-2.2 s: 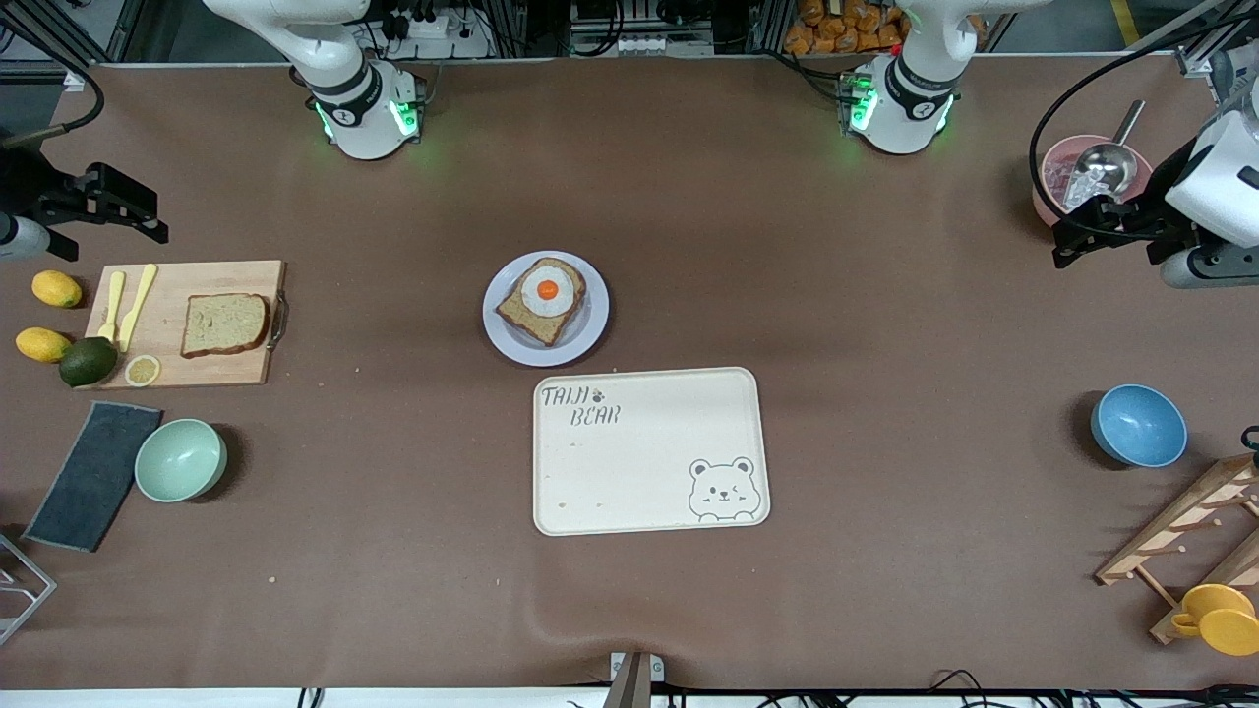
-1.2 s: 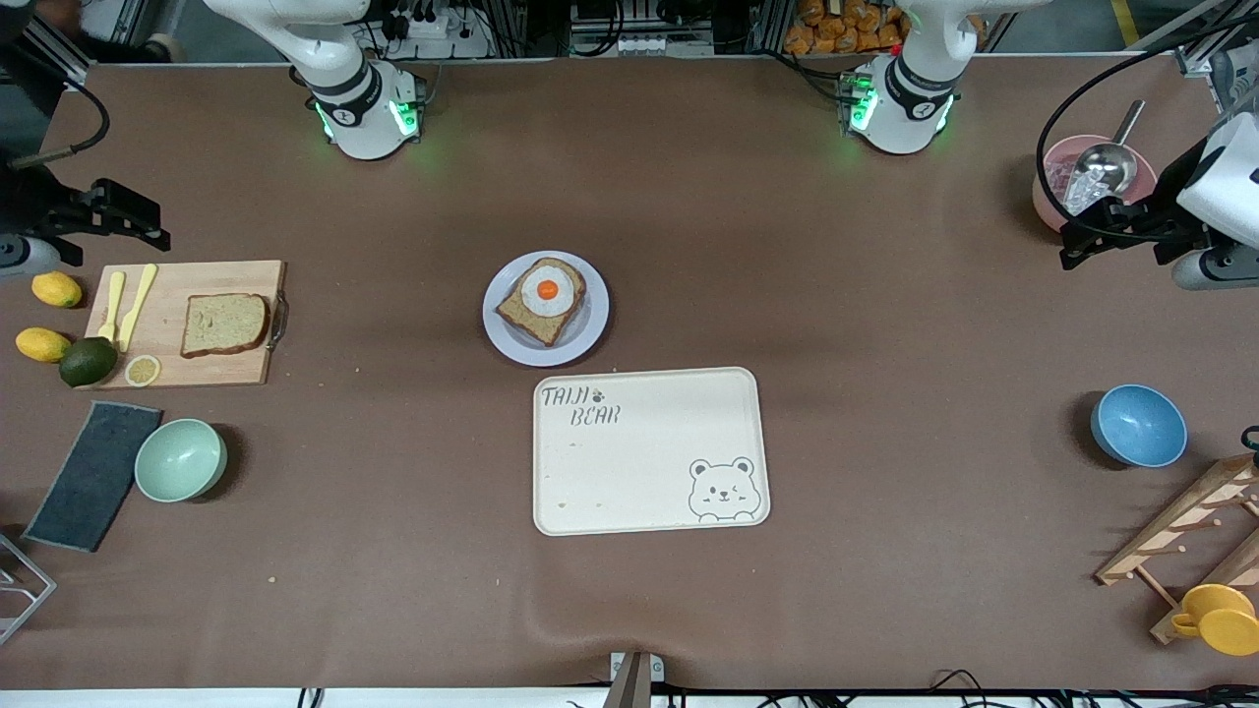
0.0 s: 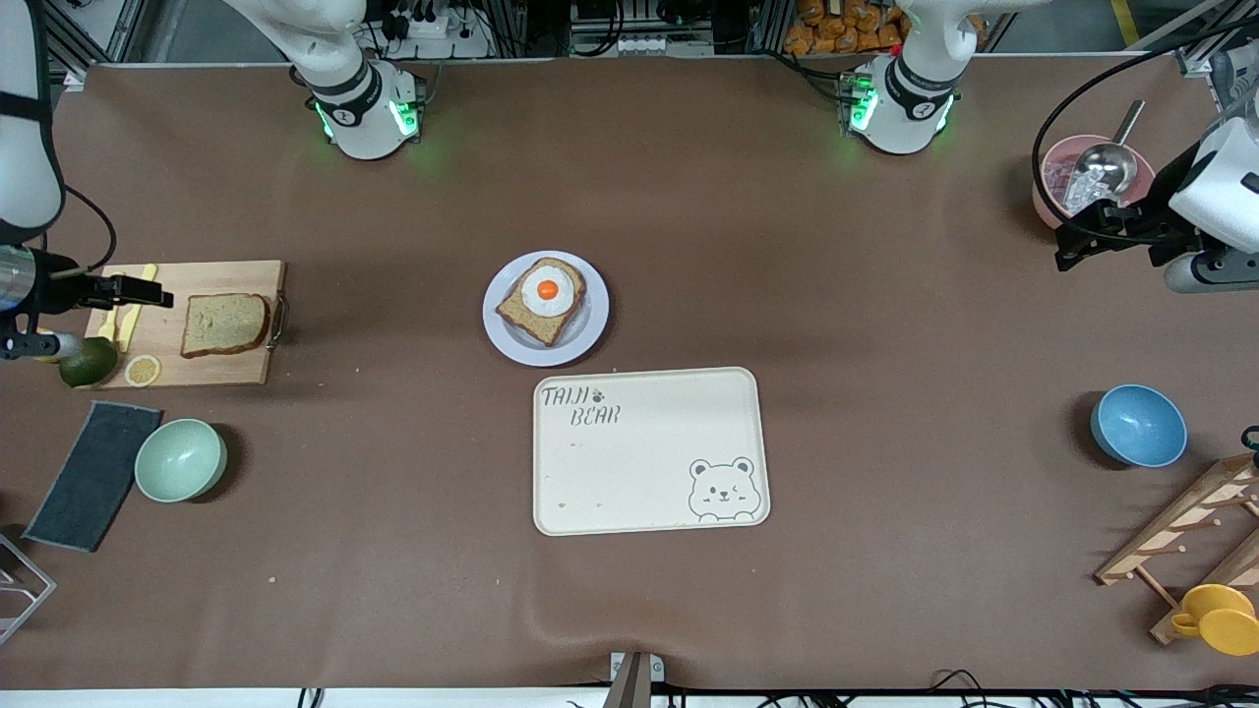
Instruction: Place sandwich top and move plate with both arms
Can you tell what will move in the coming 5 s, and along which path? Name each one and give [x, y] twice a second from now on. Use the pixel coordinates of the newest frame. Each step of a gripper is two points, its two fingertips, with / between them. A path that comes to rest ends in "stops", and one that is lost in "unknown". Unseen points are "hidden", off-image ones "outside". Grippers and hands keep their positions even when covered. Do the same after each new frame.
plain bread slice: [224, 324] [224, 324] [224, 324] [224, 324] [224, 324] [224, 324] [226, 324] [246, 321] [344, 320] [442, 319] [500, 304]
robot's right gripper: [114, 305]/[169, 302] [132, 316]/[177, 311] [146, 328]/[180, 322] [164, 332]/[191, 326] [175, 330]/[197, 326] [188, 329]/[194, 328] [192, 328]/[194, 328] [206, 323]/[208, 322] [290, 334]/[291, 333] [407, 325]/[409, 324] [463, 309]/[465, 308]

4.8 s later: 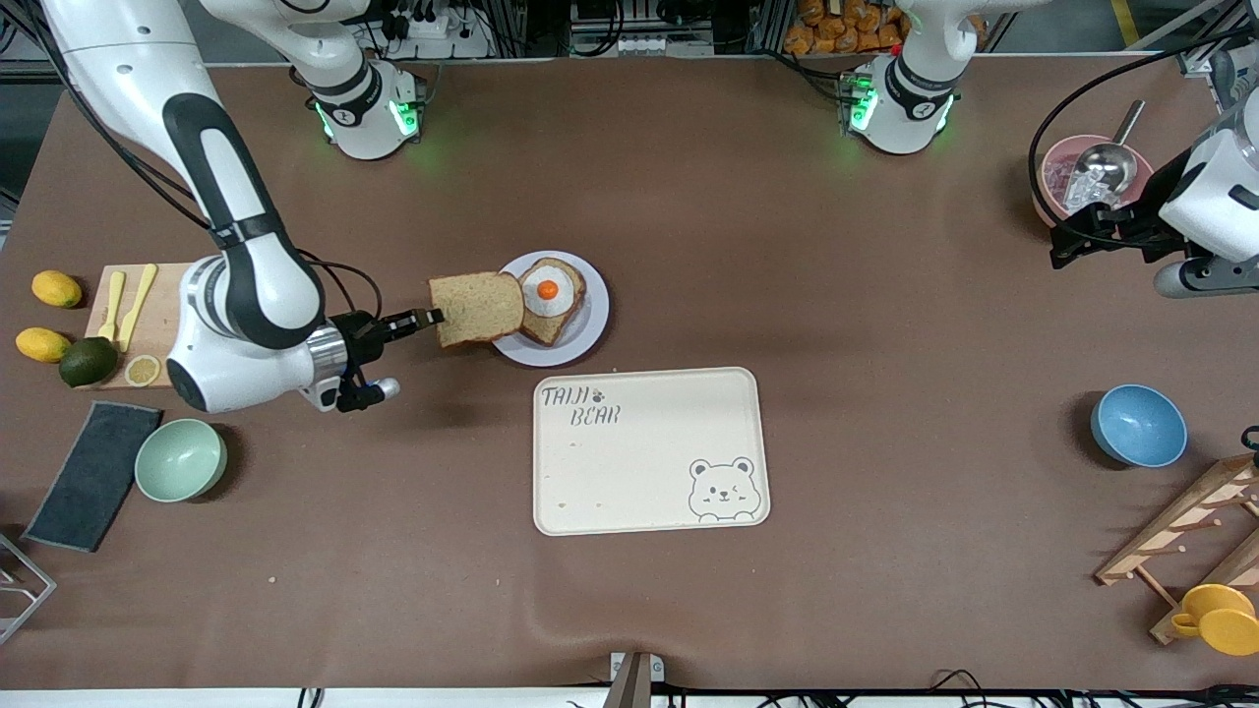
plain bread slice: [476, 307] [519, 301] [538, 299] stops
robot's left gripper: [1057, 261]/[1140, 255] [1057, 261]/[1140, 255] [1057, 261]/[1141, 255] [1057, 261]/[1141, 255] [1057, 261]/[1141, 255] [1057, 261]/[1140, 255] [999, 267]/[1070, 267] [926, 287]/[981, 287] [879, 297]/[926, 297] [816, 302]/[858, 304] [757, 304]/[794, 306]
robot's right gripper: [441, 313]/[443, 312] [490, 307]/[492, 306] [504, 300]/[506, 299] [490, 305]/[518, 300] [431, 326]/[465, 320] [305, 352]/[346, 347] [191, 354]/[237, 346] [98, 330]/[160, 317] [86, 263]/[155, 254] [54, 259]/[132, 249] [17, 268]/[104, 259]

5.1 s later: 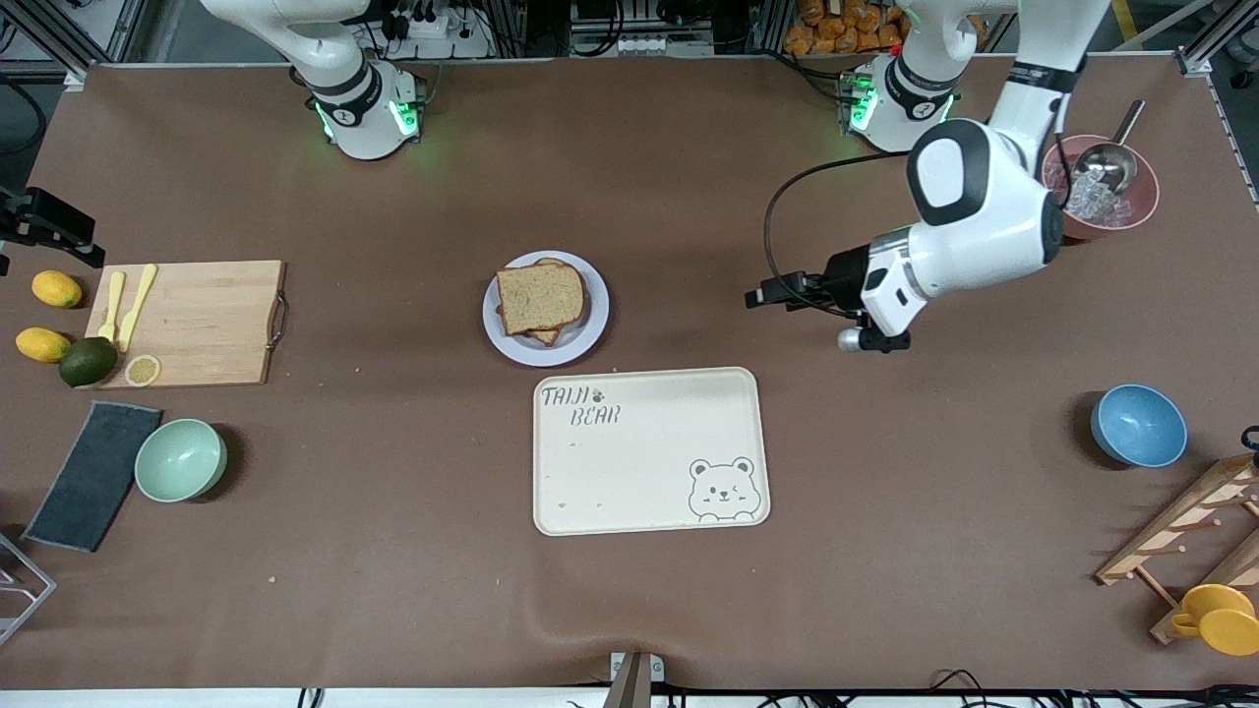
robot's left gripper: [747, 302]/[784, 305] [673, 301]/[704, 308] [654, 311]/[678, 320] [633, 304]/[653, 316] [616, 292]/[631, 309] [603, 291]/[618, 310] [596, 292]/[608, 307] [590, 291]/[600, 304] [590, 296]/[596, 304] stops

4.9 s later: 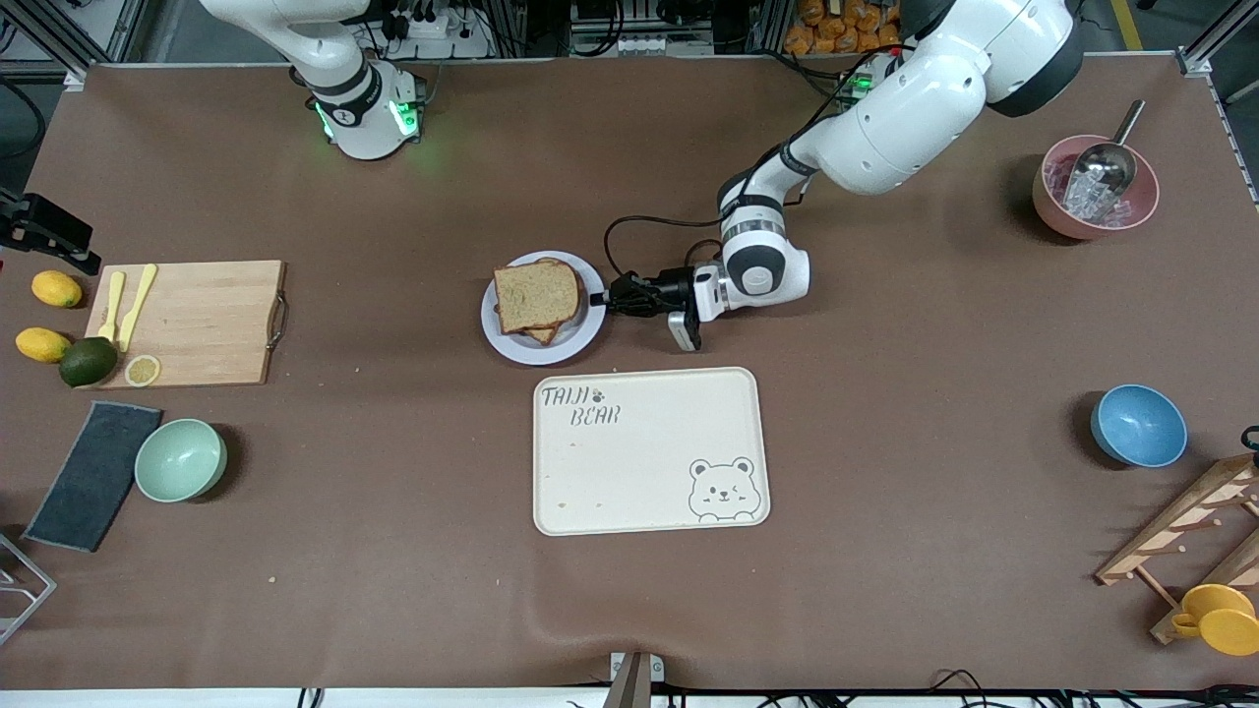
plain bread slice: [535, 297] [534, 307] [536, 322] [546, 351] [572, 397] [611, 445] [634, 457] [639, 453] stops
round pale lavender plate: [543, 307] [542, 318] [544, 334] [554, 362] [580, 406] [621, 452] [643, 464] [648, 460] stops
egg-topped bread slice: [539, 301] [538, 311] [539, 326] [548, 354] [575, 398] [615, 445] [637, 457] [642, 453] stops
robot's left gripper: [591, 301]/[592, 302] [594, 310]/[594, 311] [588, 317]/[589, 318] [597, 337]/[598, 338] [633, 389]/[633, 389] [674, 426]/[675, 427] [693, 434]/[694, 435] [692, 428]/[693, 428] [699, 429]/[700, 430] [701, 427]/[707, 430] [710, 428]/[725, 431]

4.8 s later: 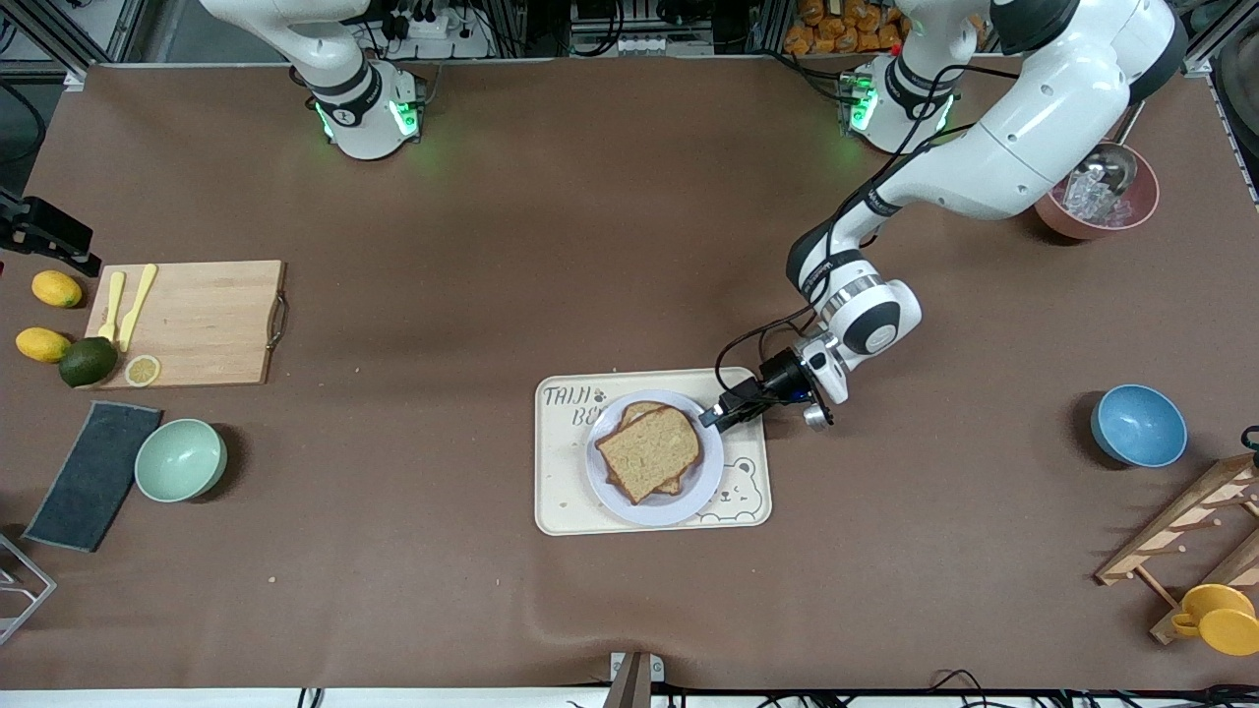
robot's left gripper: [705, 424]/[717, 429] [729, 438]/[749, 442] [807, 473]/[833, 484] [883, 493]/[899, 507] [928, 509]/[936, 510] [935, 495]/[962, 494] [928, 421]/[989, 435] [996, 362]/[1076, 368] [1069, 318]/[1156, 316] [1074, 304]/[1164, 301] [1088, 281]/[1177, 274]

